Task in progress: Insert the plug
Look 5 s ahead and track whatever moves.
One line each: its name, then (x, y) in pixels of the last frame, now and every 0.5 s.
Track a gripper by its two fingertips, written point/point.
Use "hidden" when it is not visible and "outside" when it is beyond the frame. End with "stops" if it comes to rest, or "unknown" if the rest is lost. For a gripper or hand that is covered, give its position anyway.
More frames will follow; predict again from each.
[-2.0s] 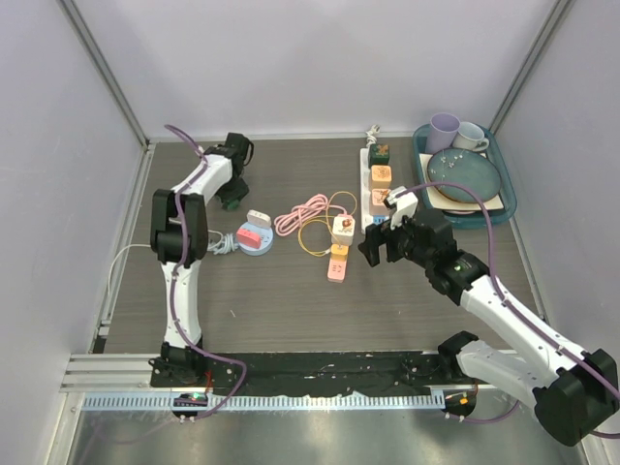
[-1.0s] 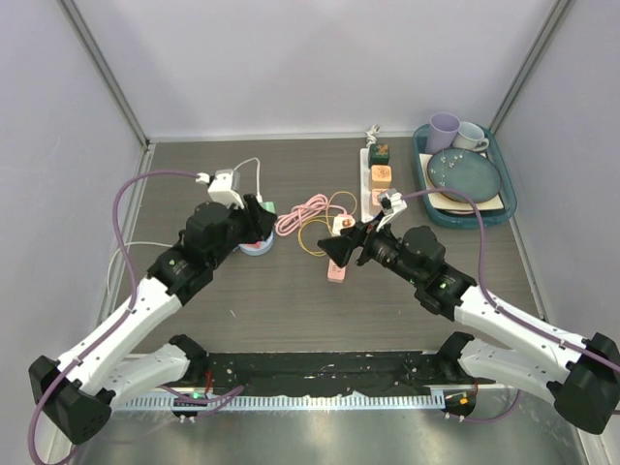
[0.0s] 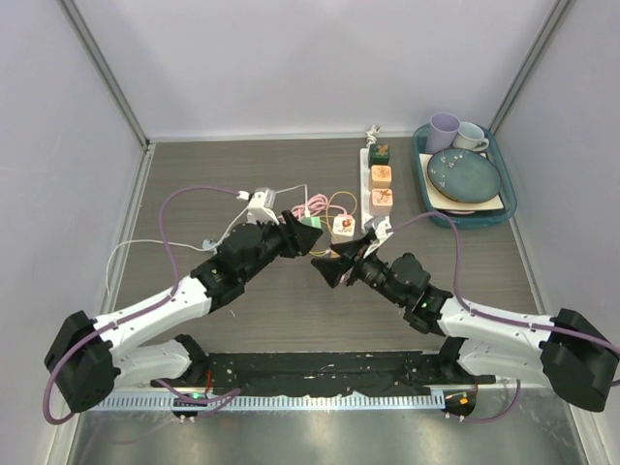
green plug with white cable: (311, 224) (316, 227) (321, 230) (326, 232) (329, 232) (332, 232) (343, 204) hidden hidden hidden hidden
robot's left gripper: (307, 228)/(320, 229) (309, 229)/(321, 240) (313, 233)/(324, 246) (321, 226)/(331, 239) (327, 225)/(337, 238) (330, 225)/(339, 238) (320, 229)/(340, 256) (270, 196)/(305, 208) (221, 202)/(259, 203) (205, 211)/(243, 210) (258, 229)/(287, 229)
robot's right gripper: (314, 257)/(332, 244) (325, 222)/(351, 212) (341, 237)/(363, 241) (332, 228)/(337, 241) (333, 225)/(334, 237) (332, 226)/(331, 233) (342, 208)/(343, 212) (439, 106)/(450, 110) (372, 185)/(383, 183) (325, 253)/(335, 250) (335, 257)/(345, 255)

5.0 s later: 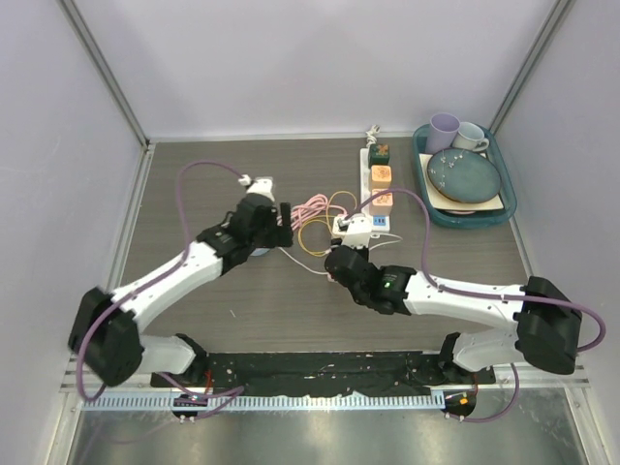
robot's left gripper: (266, 232)/(292, 232) (298, 256)/(310, 258) (311, 286)/(321, 287) (299, 286)/(321, 287) (237, 230)/(274, 226) (181, 223)/(223, 217) (171, 223)/(213, 215) (167, 224)/(209, 214) stops

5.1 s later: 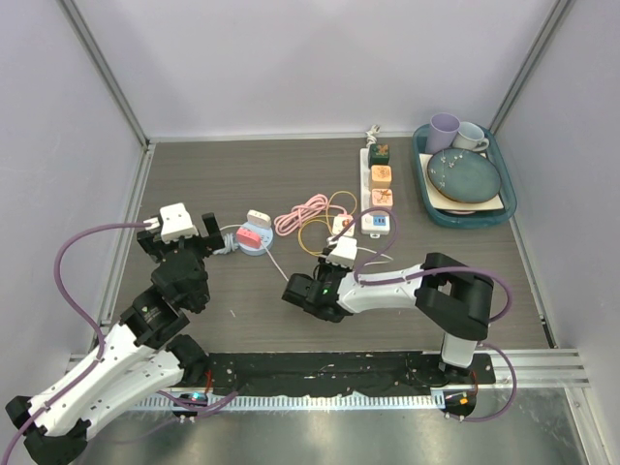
robot's right gripper: (336, 255)/(345, 258) (333, 256)/(343, 258) (334, 257)/(344, 260) (332, 258)/(341, 259) (320, 268)/(347, 269) (319, 252)/(345, 255) (326, 255)/(341, 257) (331, 259)/(340, 261) (332, 261)/(340, 262) (322, 260)/(341, 262) (313, 240)/(346, 244)

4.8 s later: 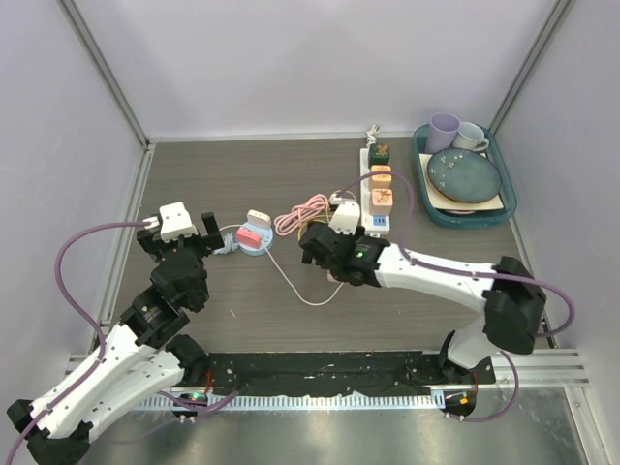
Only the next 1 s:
robot's left gripper: (165, 226)/(206, 215) (149, 229)/(188, 213) (115, 245)/(152, 222)
robot's right gripper: (311, 249)/(342, 252) (358, 210)/(391, 217) (469, 203)/(499, 224)

